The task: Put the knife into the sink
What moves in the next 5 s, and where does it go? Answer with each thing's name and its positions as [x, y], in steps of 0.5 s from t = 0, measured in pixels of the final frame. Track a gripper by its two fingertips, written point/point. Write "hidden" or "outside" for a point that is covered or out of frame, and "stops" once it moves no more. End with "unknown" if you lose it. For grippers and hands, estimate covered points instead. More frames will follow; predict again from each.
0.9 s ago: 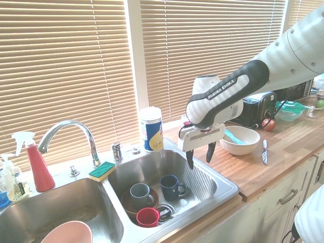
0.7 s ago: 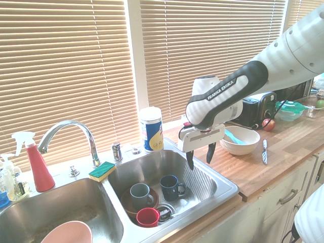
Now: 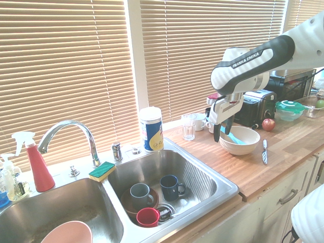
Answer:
light blue plastic knife: [226, 132] [226, 132] [226, 132] [226, 132] [226, 132] [226, 132] [226, 132] [225, 132] [227, 131] [224, 128] [213, 124]
robot gripper: [217, 142]/[226, 135] [234, 135]/[244, 129] [238, 138]/[249, 132] [235, 139]/[244, 133] [230, 141]/[239, 135] [229, 143]/[237, 139] [230, 142]/[235, 140] [230, 142]/[234, 139] [230, 139]/[234, 136] [226, 135]/[229, 133] [215, 130]/[218, 128]

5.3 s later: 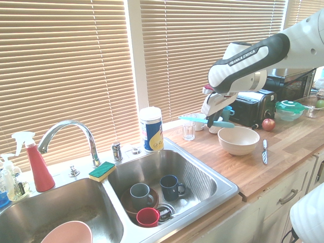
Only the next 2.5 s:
light blue plastic knife: [207, 121] [190, 151] [174, 180] [168, 196] [166, 204] [164, 205]
robot gripper: [209, 128]/[212, 126] [192, 157]/[194, 155] [174, 186]/[177, 184] [168, 204]/[170, 202] [168, 214]/[172, 211] [165, 218]/[174, 212]

